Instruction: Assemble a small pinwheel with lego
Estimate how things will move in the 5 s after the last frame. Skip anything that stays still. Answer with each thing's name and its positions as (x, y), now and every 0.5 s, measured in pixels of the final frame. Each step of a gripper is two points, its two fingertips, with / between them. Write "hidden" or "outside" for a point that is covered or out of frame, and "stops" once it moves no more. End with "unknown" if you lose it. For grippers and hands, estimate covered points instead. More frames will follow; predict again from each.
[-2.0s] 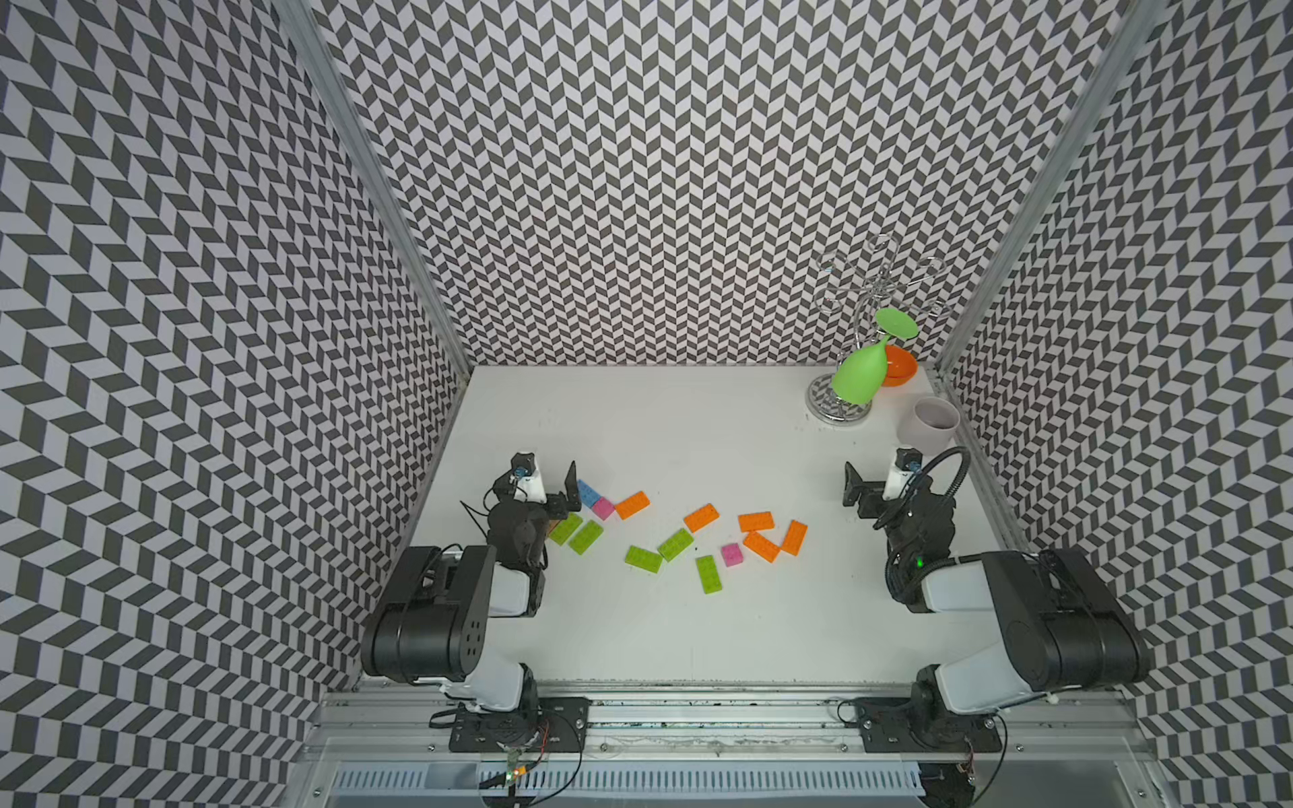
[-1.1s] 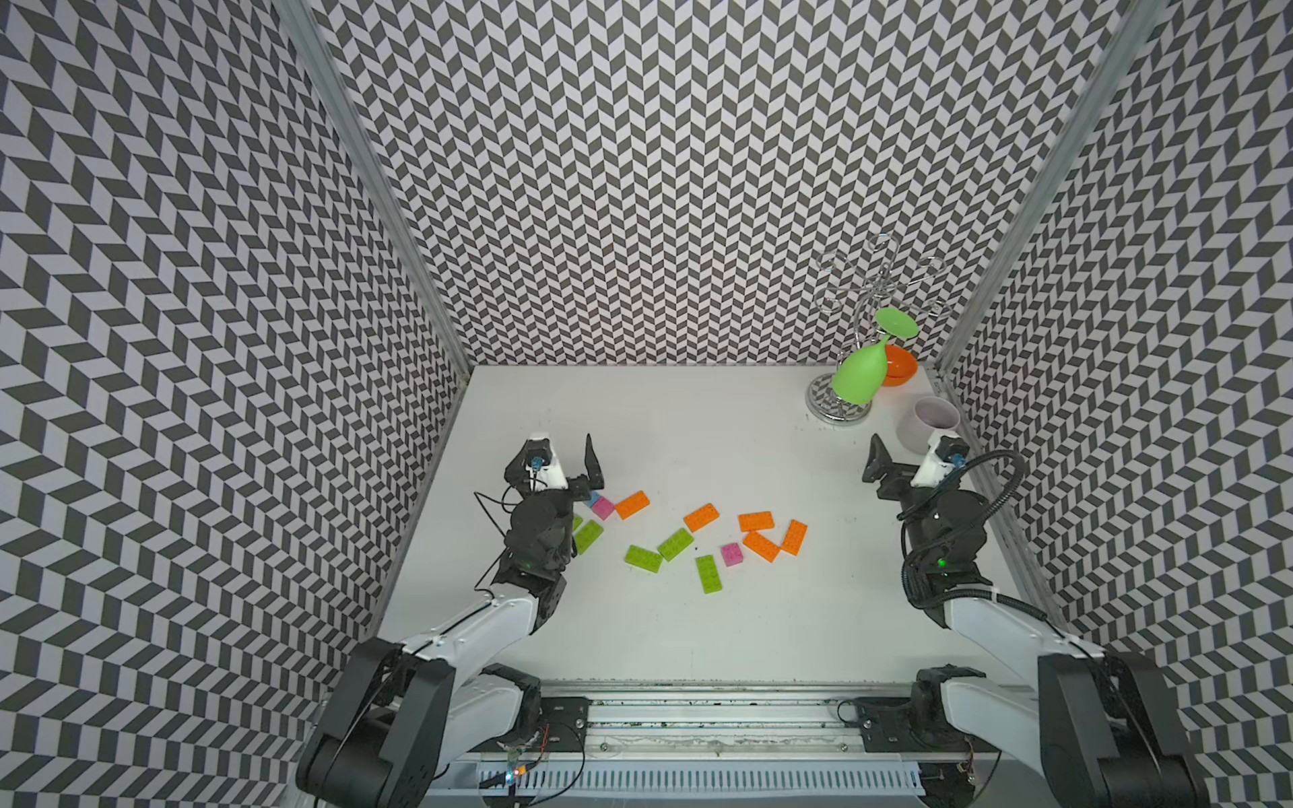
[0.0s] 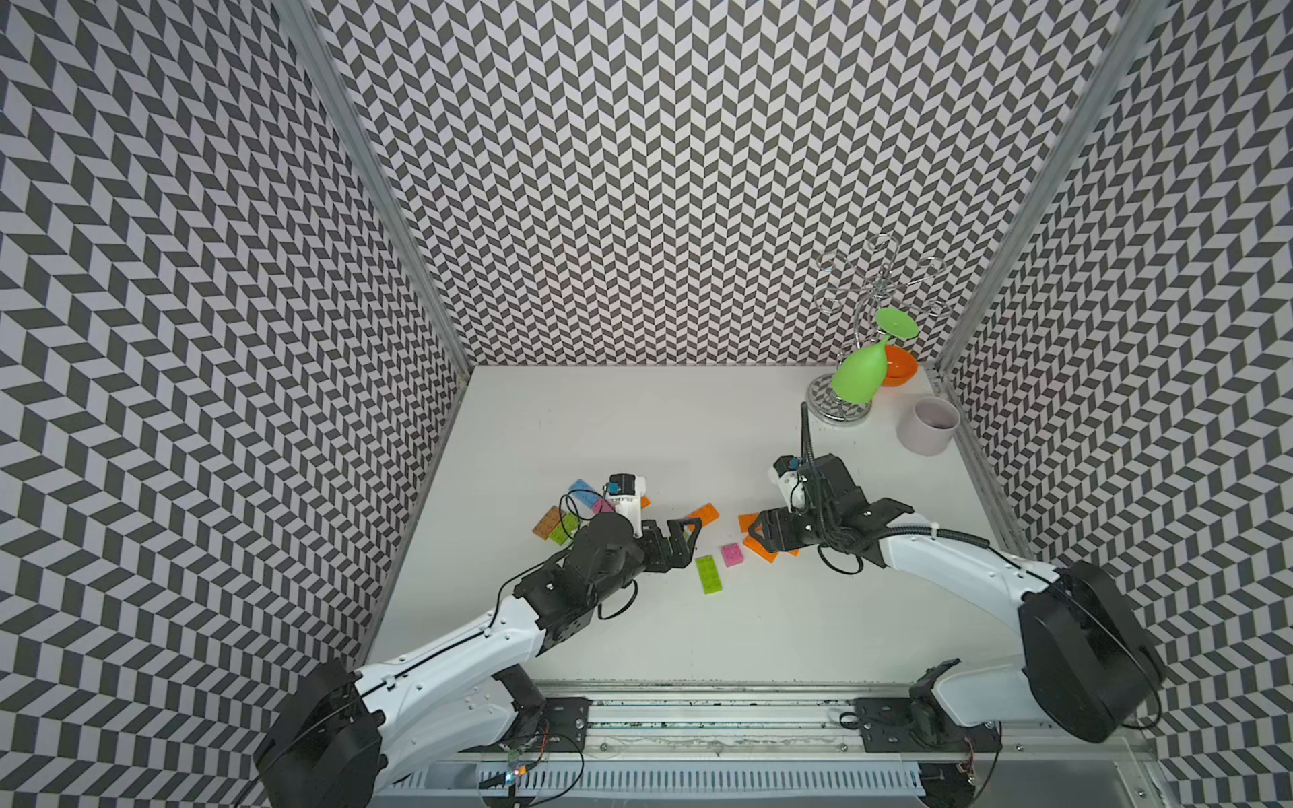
orange lego brick: (760, 545) (760, 545) (760, 545) hidden hidden hidden hidden (758, 578) stops
left gripper: (697, 519)/(695, 541) (683, 513)/(681, 533) (685, 517)/(681, 535) (675, 519)/(672, 535) (673, 524)/(671, 539) (676, 529)/(674, 543) (691, 520)/(688, 537) (700, 492)/(699, 508) (712, 491)/(711, 506) (703, 494)/(702, 509) (695, 496)/(693, 512)
right gripper: (750, 531)/(766, 551) (746, 539)/(762, 558) (743, 541)/(760, 560) (740, 560)/(760, 568) (741, 575)/(765, 577) (743, 586)/(770, 583) (750, 575)/(779, 573) (779, 532)/(806, 538) (781, 535)/(806, 542) (778, 541)/(804, 546) (774, 548)/(802, 551)

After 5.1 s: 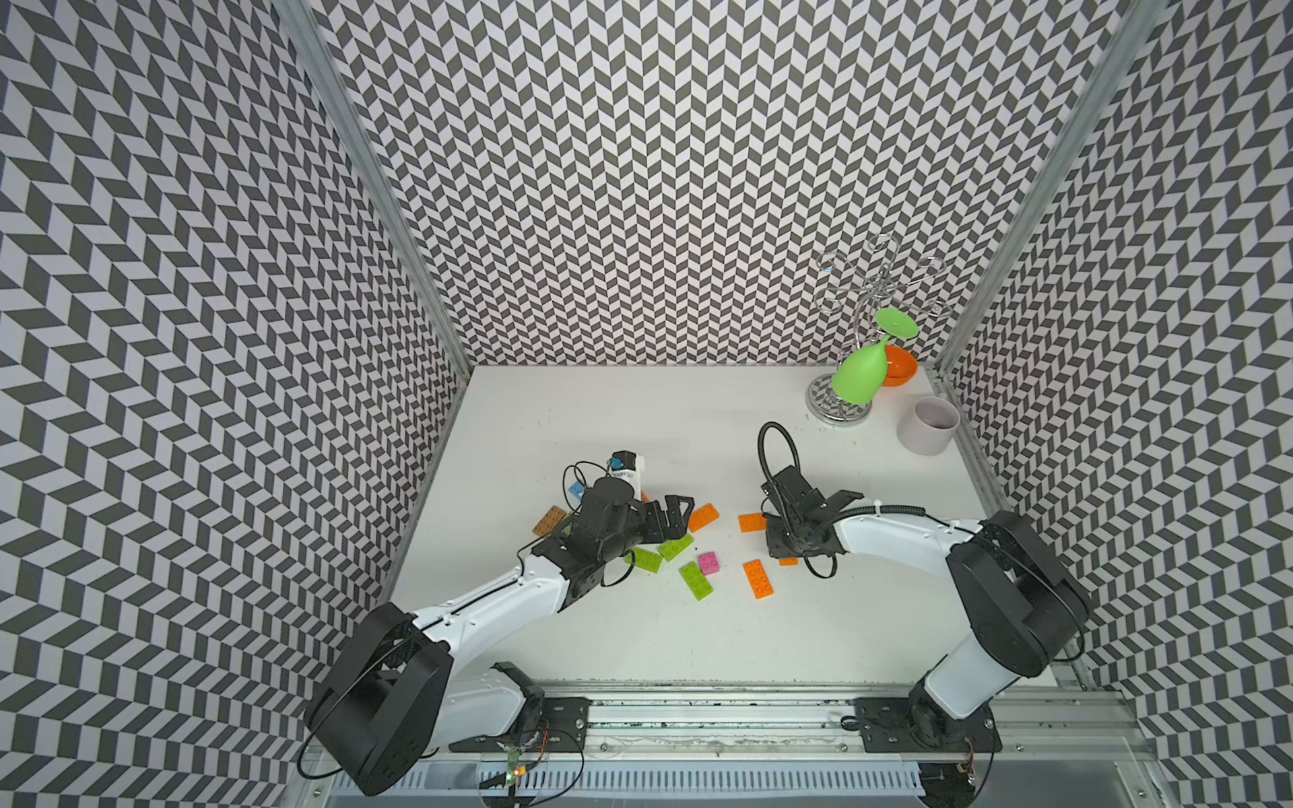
orange lego brick: (790, 547) (764, 539) (747, 538) (746, 541) (746, 541) (746, 541) hidden hidden hidden hidden hidden
left gripper: (693, 497)/(691, 513) (672, 492)/(672, 508) (659, 492)/(660, 507) (657, 494)/(659, 508) (652, 494)/(655, 508) (647, 507)/(650, 521) (643, 534)/(646, 545) (630, 527)/(634, 537) stops
right gripper: (774, 549)/(802, 551) (750, 542)/(777, 541) (734, 543)/(761, 538) (731, 548)/(760, 542) (731, 548)/(761, 542) (719, 551)/(749, 551) (688, 570)/(714, 581) (684, 580)/(708, 589) (682, 582)/(706, 592) stops

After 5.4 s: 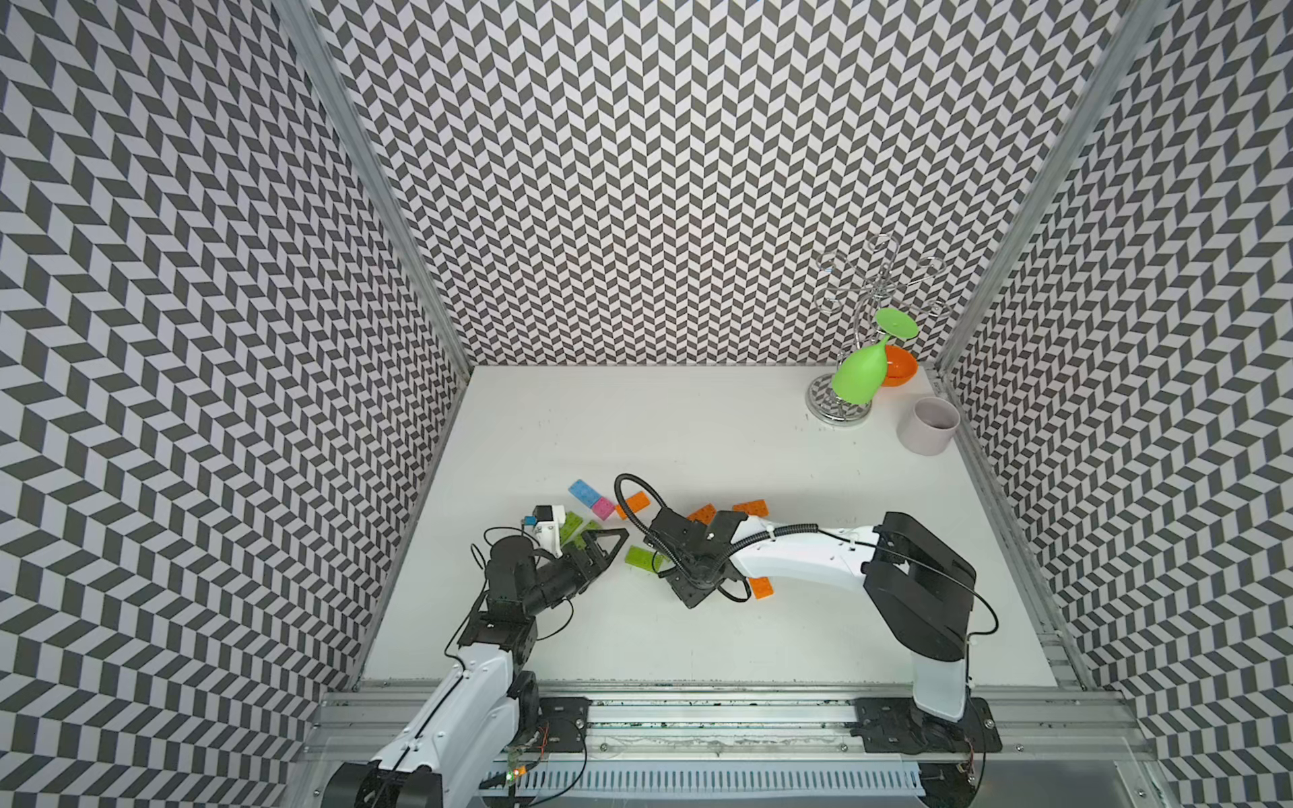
left gripper: (624, 527)/(628, 537) (634, 527)/(638, 538) (678, 522)/(678, 534) (700, 530)/(702, 542) (709, 533)/(711, 545) (709, 533)/(711, 545) (707, 532)/(709, 544) (701, 529)/(703, 541) (695, 529)/(697, 539) stops
right gripper: (673, 590)/(695, 602) (686, 584)/(708, 593) (732, 558)/(756, 556) (740, 563)/(766, 558) (743, 566)/(770, 560) (743, 566)/(770, 560) (742, 561)/(770, 556) (739, 551)/(770, 547) (741, 555)/(772, 549) stops

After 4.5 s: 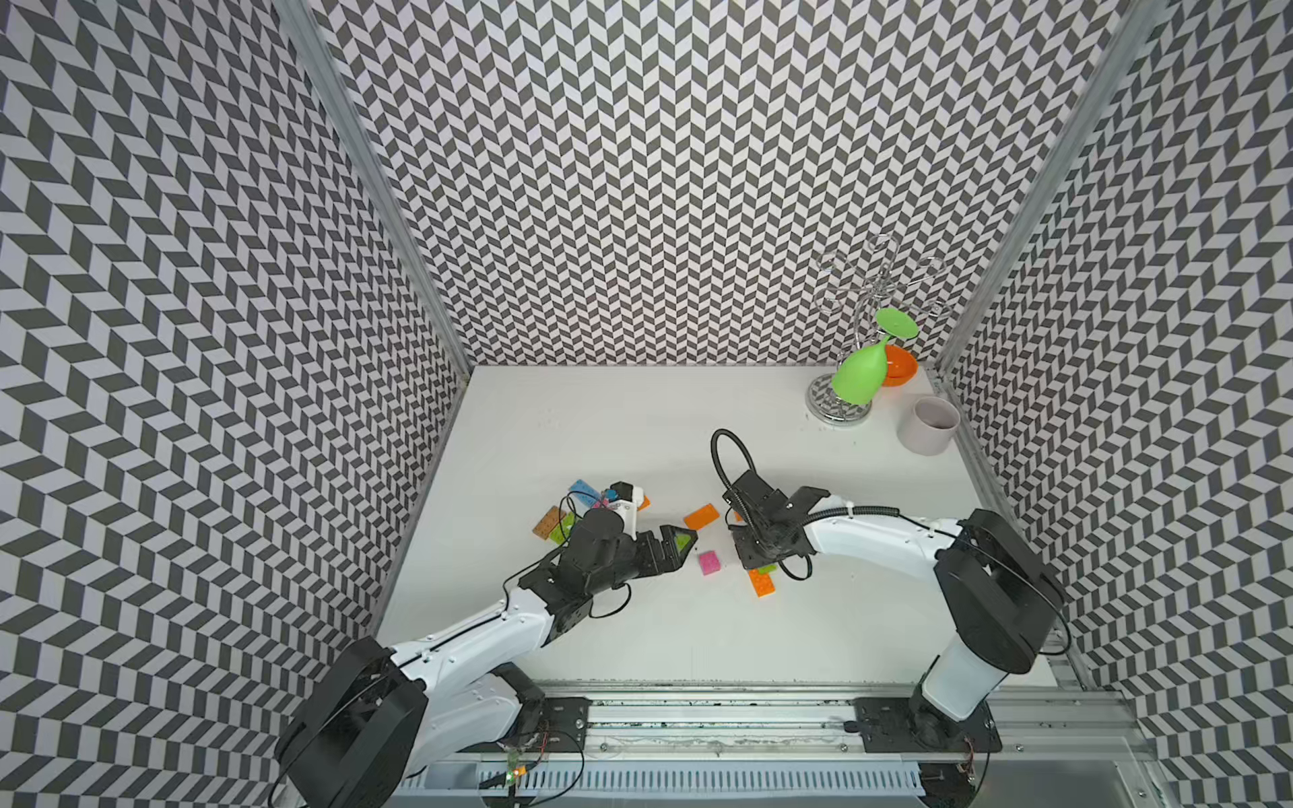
left gripper: (695, 529)/(697, 539) (690, 533)/(692, 544) (689, 533)/(691, 545) (689, 533)/(691, 545) (687, 517)/(689, 529) (690, 477)/(692, 487) (693, 469)/(695, 479) (689, 470)/(691, 481) (685, 481)/(687, 493) (695, 504)/(697, 515) (705, 527)/(707, 537)
right gripper: (743, 564)/(774, 555) (742, 564)/(774, 557) (741, 564)/(774, 558) (741, 564)/(774, 558) (741, 541)/(772, 535) (731, 518)/(763, 513) (729, 515)/(759, 511) (727, 516)/(757, 512) (725, 521)/(755, 517) (735, 530)/(764, 526) (745, 540)/(772, 535)

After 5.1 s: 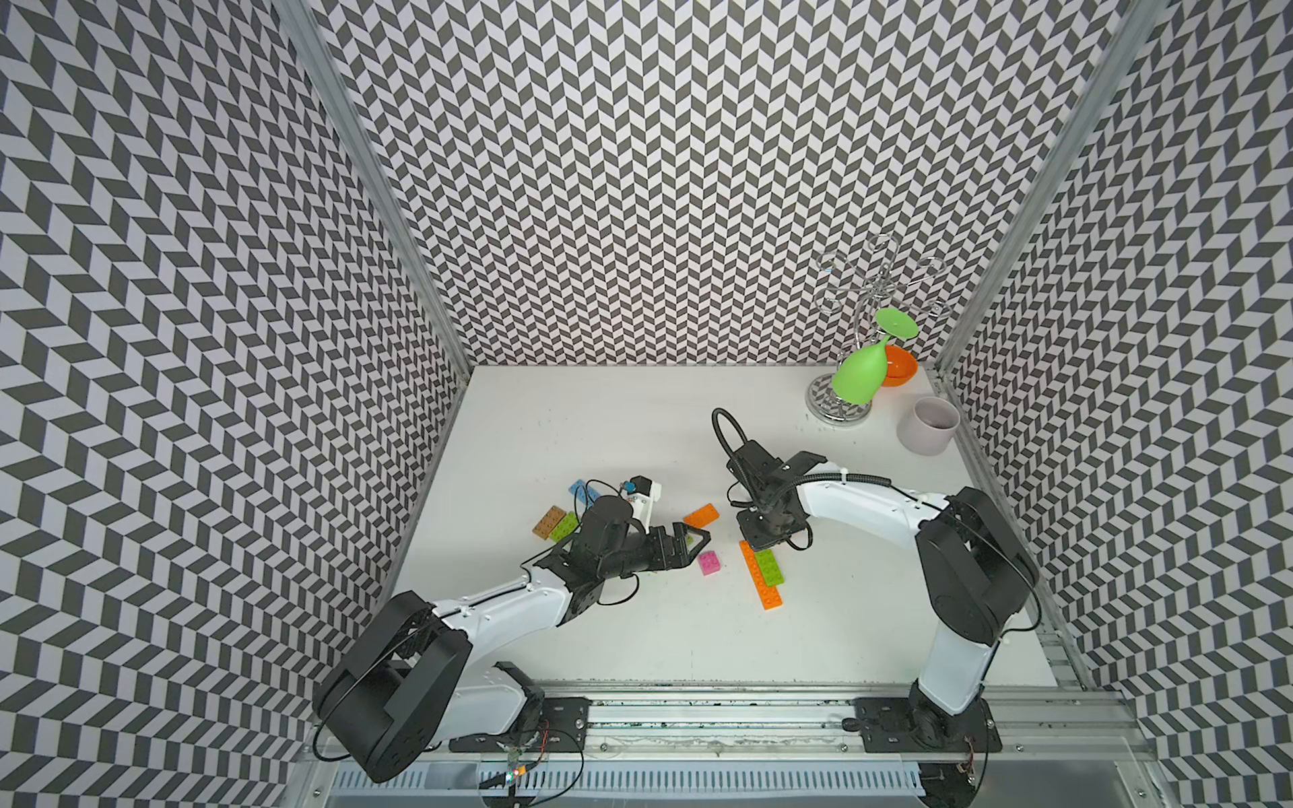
left gripper: (707, 531)/(709, 541) (707, 531)/(709, 541) (707, 531)/(709, 541) (705, 529)/(707, 539) (702, 529)/(704, 539) (692, 525)/(694, 537) (655, 513)/(659, 525) (639, 514)/(644, 527) (624, 516)/(629, 528) (608, 517)/(614, 529) (608, 517)/(614, 529)
right gripper: (747, 541)/(774, 537) (746, 544)/(774, 540) (745, 546)/(773, 542) (743, 547)/(772, 543) (741, 544)/(770, 540) (725, 531)/(754, 530) (683, 539)/(705, 553) (679, 539)/(700, 551) stops

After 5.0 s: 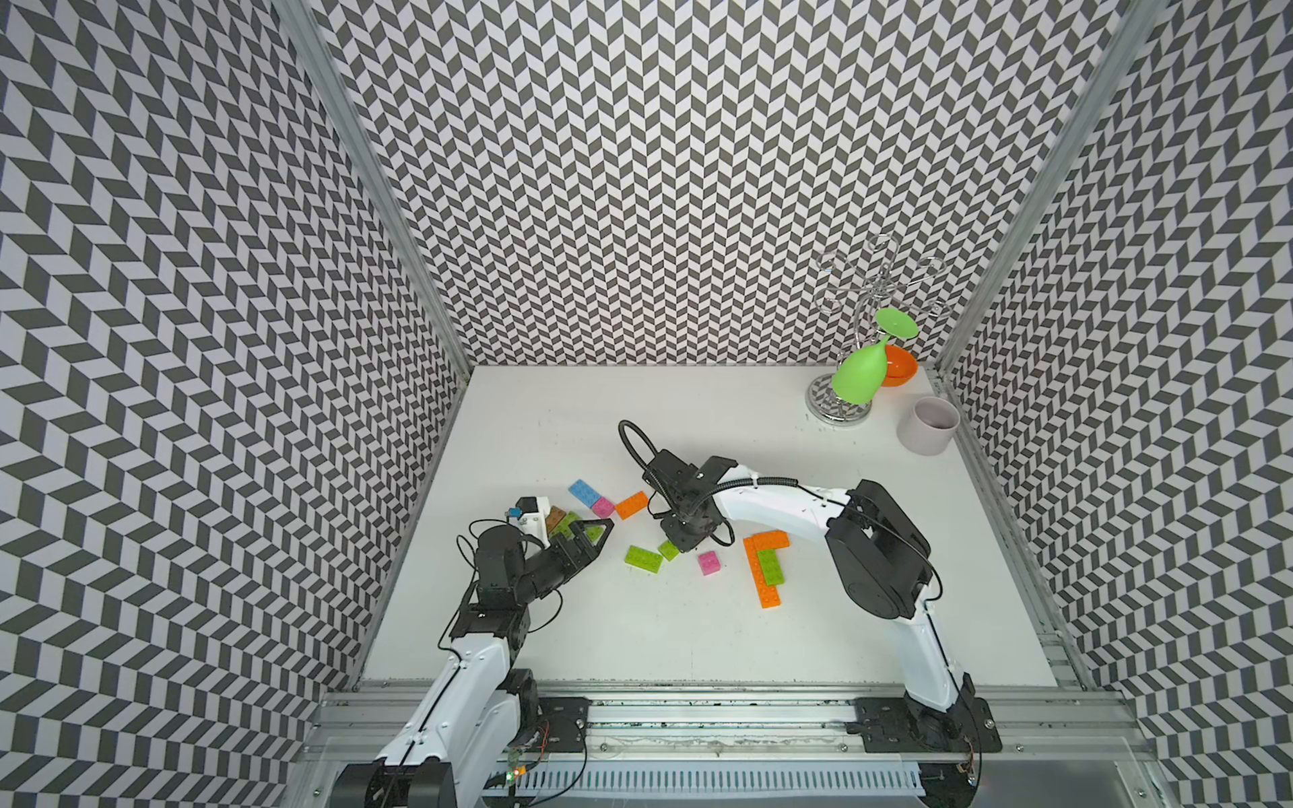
left gripper: (608, 517)/(614, 529) (614, 520)/(619, 532) (627, 517)/(632, 528) (650, 511)/(655, 522) (685, 516)/(690, 530) (694, 530)/(696, 545) (671, 512)/(673, 525) (657, 504)/(659, 515) stops
right gripper: (671, 537)/(691, 547) (675, 543)/(695, 555) (681, 537)/(702, 547) (695, 524)/(718, 532) (729, 521)/(755, 525) (730, 524)/(756, 528) (712, 547)/(738, 551) (701, 567)/(728, 571) (704, 583)/(732, 584) (715, 583)/(741, 581) (708, 550)/(736, 548)

